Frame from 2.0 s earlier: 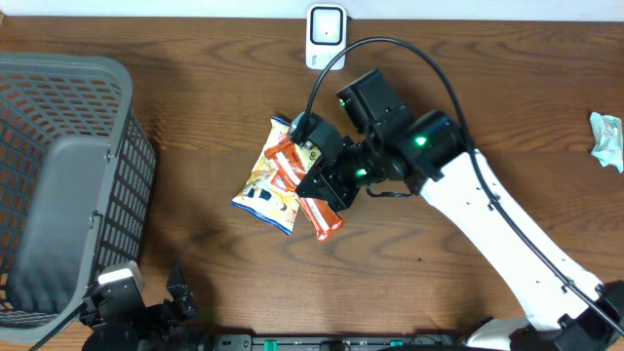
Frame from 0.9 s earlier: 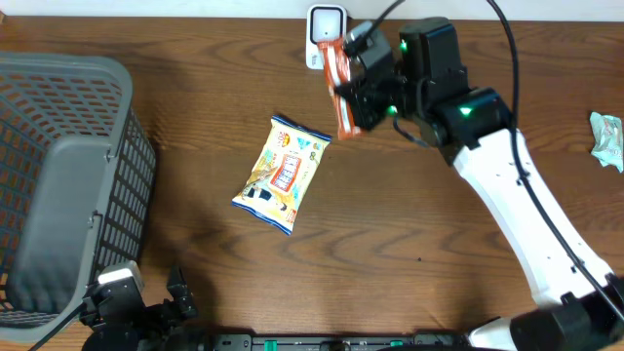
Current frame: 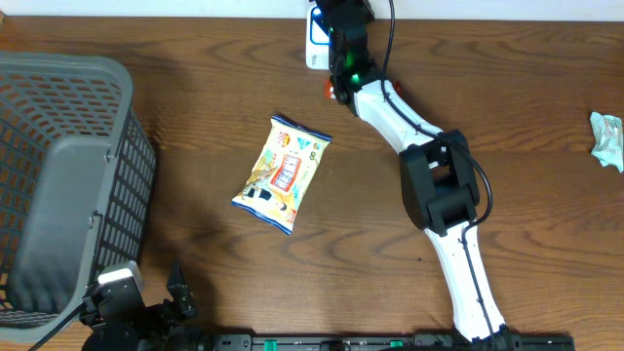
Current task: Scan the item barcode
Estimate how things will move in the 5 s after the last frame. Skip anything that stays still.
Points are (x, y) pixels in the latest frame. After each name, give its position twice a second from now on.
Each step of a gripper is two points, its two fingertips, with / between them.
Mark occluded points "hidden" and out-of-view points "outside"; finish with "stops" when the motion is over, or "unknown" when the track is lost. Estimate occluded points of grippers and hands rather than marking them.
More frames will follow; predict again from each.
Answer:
red snack bar: (362, 91) (360, 95) (360, 96) (361, 109) (352, 145) (353, 133) (354, 105) (355, 78) hidden (337, 5) hidden
right gripper: (330, 12)/(353, 10) (335, 45)/(351, 47) (341, 94)/(355, 104) (364, 116)/(370, 112) (344, 145)/(351, 141) (339, 121)/(347, 121) (339, 101)/(347, 99) (340, 80)/(347, 76) (328, 30)/(335, 27) (317, 6)/(323, 4) outside

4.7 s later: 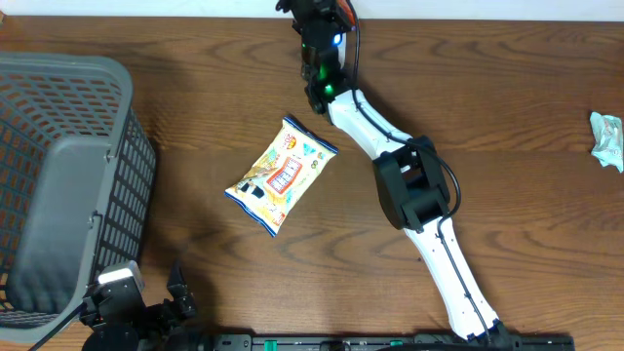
red snack bar: (336, 4) hidden hidden hidden (581, 121) stops
yellow snack bag with blue edges: (281, 175) (281, 175) (281, 175) (281, 175) (281, 175) (281, 175) (281, 175) (289, 195) (299, 220) stops
right gripper: (314, 4)/(321, 2) outside outside outside (483, 64)/(515, 59) (379, 108)/(421, 118) (274, 153)/(327, 176) (280, 180)/(313, 195) (314, 204)/(319, 204) (325, 185)/(328, 185) (265, 207)/(304, 191)

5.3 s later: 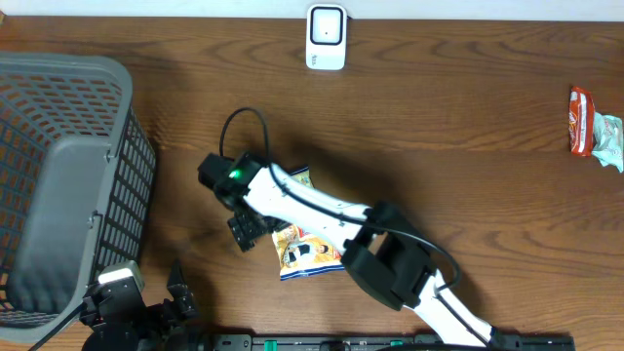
yellow snack bag with blue edges: (298, 223) (321, 225) (329, 230) (309, 230) (290, 228) (299, 215) (317, 173) (356, 83) (389, 18) (392, 52) (531, 97)
right gripper: (243, 250)/(283, 230) (274, 243)/(314, 226) (288, 239)/(330, 224) (284, 236)/(306, 230) (277, 229)/(284, 231) (288, 226)/(293, 227) (306, 183)/(312, 185) (339, 85)/(346, 85) (365, 12)/(373, 12) (368, 41)/(376, 41) (518, 86)/(527, 86)

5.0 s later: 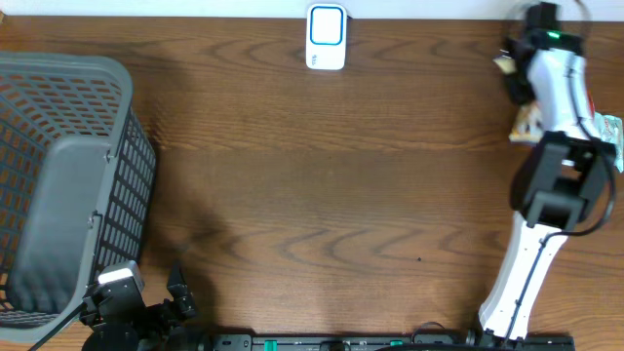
yellow snack bag with blue edges: (531, 97) (564, 109) hidden (564, 109) stops
right gripper: (518, 86)/(527, 86) (489, 39)/(522, 20) (396, 14)/(435, 6) (458, 12)/(565, 0) (527, 56)/(620, 60) (538, 99)/(622, 103) (537, 149)/(621, 140) (505, 157)/(603, 140) (489, 173)/(569, 168) (474, 187)/(538, 192) (468, 193)/(527, 202)

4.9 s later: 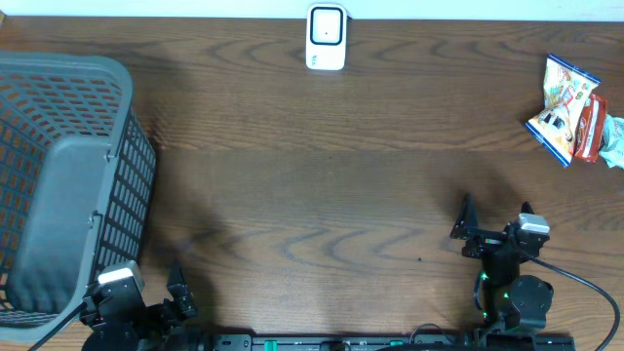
left gripper: (119, 270)/(176, 259) (119, 270)/(176, 259) (112, 251)/(175, 238) (129, 217)/(190, 202) (139, 212)/(195, 198) (141, 208)/(195, 194) (144, 204)/(198, 192) stops

